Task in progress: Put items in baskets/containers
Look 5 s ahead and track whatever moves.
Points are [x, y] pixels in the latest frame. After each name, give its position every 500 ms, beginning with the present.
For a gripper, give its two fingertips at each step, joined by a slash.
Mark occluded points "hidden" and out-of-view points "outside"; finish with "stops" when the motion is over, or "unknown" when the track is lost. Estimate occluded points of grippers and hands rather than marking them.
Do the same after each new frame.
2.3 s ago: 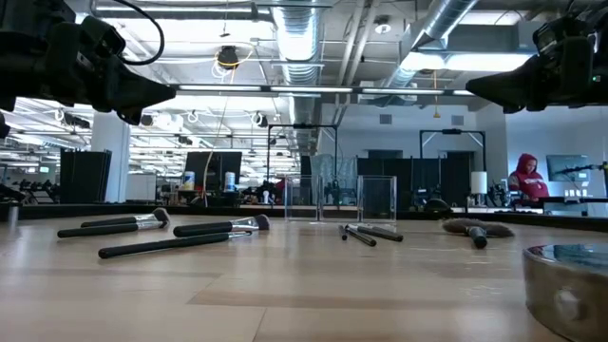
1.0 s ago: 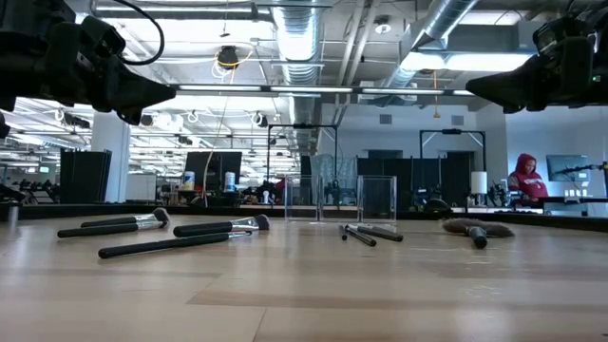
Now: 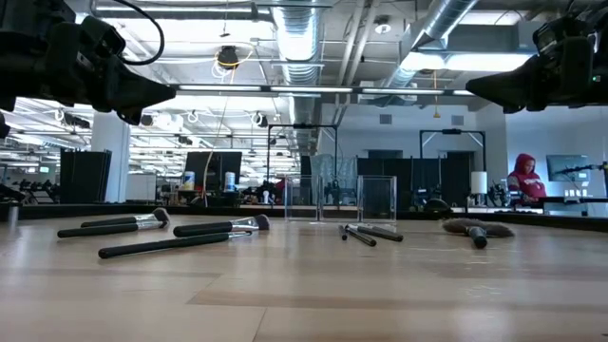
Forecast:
robot's left gripper: [174, 96]/[174, 96] [175, 90]/[175, 90] [176, 80]/[176, 80] [186, 119]/[186, 112] [203, 130]/[204, 123] [178, 167]/[181, 161] [153, 207]/[157, 205] [157, 202]/[163, 198] [149, 208]/[156, 204] [154, 216]/[162, 211] [163, 220]/[169, 215]
robot's right gripper: [468, 87]/[466, 88] [468, 87]/[466, 88] [468, 87]/[466, 88] [468, 87]/[466, 88] [468, 87]/[466, 88] [468, 73]/[466, 75] [468, 71]/[466, 74] stops

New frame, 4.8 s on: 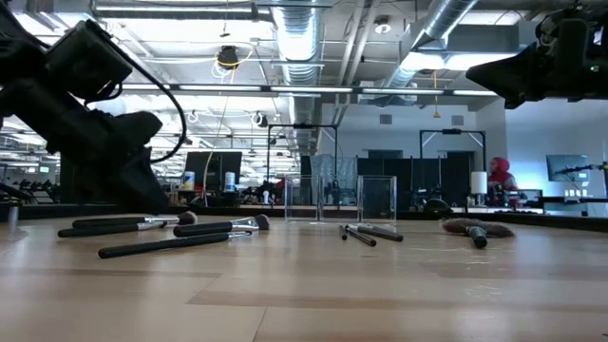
round powder brush: [135, 220] [137, 220] [140, 219] [232, 136] [294, 87] [327, 140] [321, 157] [315, 174] [312, 184] stops
robot's left gripper: [160, 212]/[167, 207] [174, 231]/[180, 226] [186, 225]/[187, 225] [261, 105]/[261, 105] [309, 62]/[310, 62] [338, 120]/[338, 120] [337, 147]/[338, 147] [303, 113]/[306, 110] [260, 97]/[260, 91] [246, 111]/[246, 105] [247, 113]/[247, 107]
robot's right gripper: [468, 71]/[466, 73] [468, 67]/[467, 69] [468, 67]/[467, 69] [468, 67]/[467, 69] [468, 66]/[467, 68] [468, 66]/[467, 68] [468, 68]/[466, 70] [468, 68]/[466, 71] [474, 62]/[466, 72] [489, 94]/[465, 109] [487, 171]/[460, 178]

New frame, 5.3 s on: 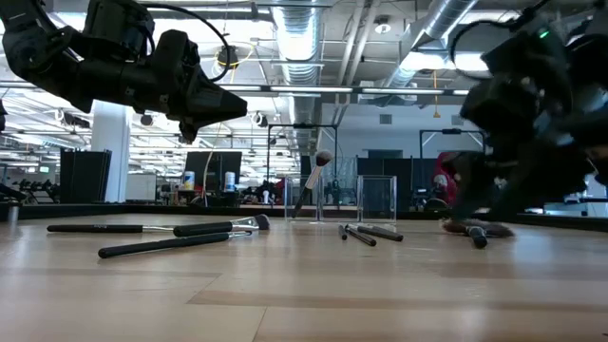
wide fan brush: [478, 232] [497, 234] [486, 223] [441, 163] [407, 140] [398, 157] [394, 168] [392, 170] [388, 175] [385, 180] [385, 183]
robot's right gripper: [486, 224]/[451, 223] [465, 261]/[449, 257] [436, 226]/[432, 226] [391, 146]/[389, 144] [388, 165]/[385, 163] [380, 185]/[374, 182] [382, 185]/[370, 179] [379, 184]/[365, 177] [378, 185]/[365, 176] [378, 183]/[365, 175] [376, 174]/[364, 165]

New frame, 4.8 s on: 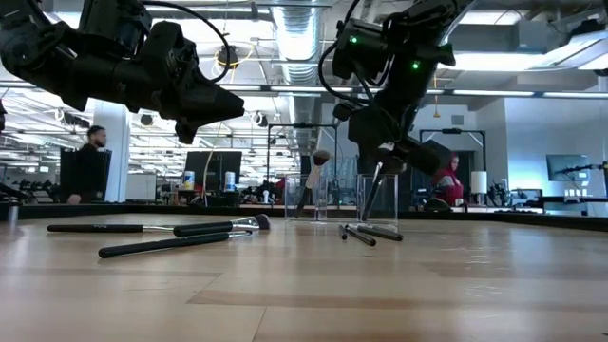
slim makeup brush: [121, 229] [121, 229] [121, 229] [121, 229] [125, 228] [130, 227] [146, 196] [162, 164] [177, 139] stops
robot's left gripper: [244, 112]/[243, 106] [233, 100]/[229, 92] [170, 167]/[164, 161] [125, 227]/[118, 226] [130, 235]/[124, 234] [140, 230]/[135, 230] [136, 234]/[136, 234] [167, 170]/[166, 170] [184, 138]/[183, 138] stops
robot's right gripper: [374, 182]/[361, 173] [371, 133]/[363, 125] [361, 111]/[353, 116] [312, 104]/[305, 107] outside [334, 16]/[331, 23] [284, 46]/[283, 51] [241, 125]/[241, 132] [229, 124]/[230, 136] [228, 116]/[229, 129] [228, 115]/[229, 129]

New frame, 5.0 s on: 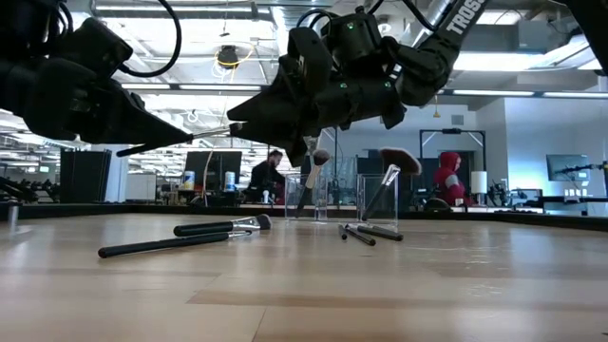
slim makeup brush: [181, 140] [192, 131] [193, 130] [193, 130] [193, 132] [228, 136] [287, 139] [346, 143] [357, 158] [356, 177] [355, 188]
robot's left gripper: [186, 138]/[186, 138] [198, 129]/[198, 129] [200, 127]/[200, 127] [200, 128]/[200, 128] [200, 129]/[199, 129] [205, 130]/[203, 130] [215, 132]/[218, 133] [217, 139]/[221, 139] [225, 140]/[227, 134] [248, 138]/[249, 130] [250, 192]/[255, 190]
robot's right gripper: [228, 115]/[229, 129] [228, 118]/[229, 127] [228, 116]/[229, 125] [228, 116]/[228, 123] [228, 120]/[228, 122] [234, 142]/[234, 143] [321, 99]/[321, 100] [379, 128]/[379, 129] [363, 169]/[364, 169] [338, 119]/[342, 121] [331, 104]/[334, 108]

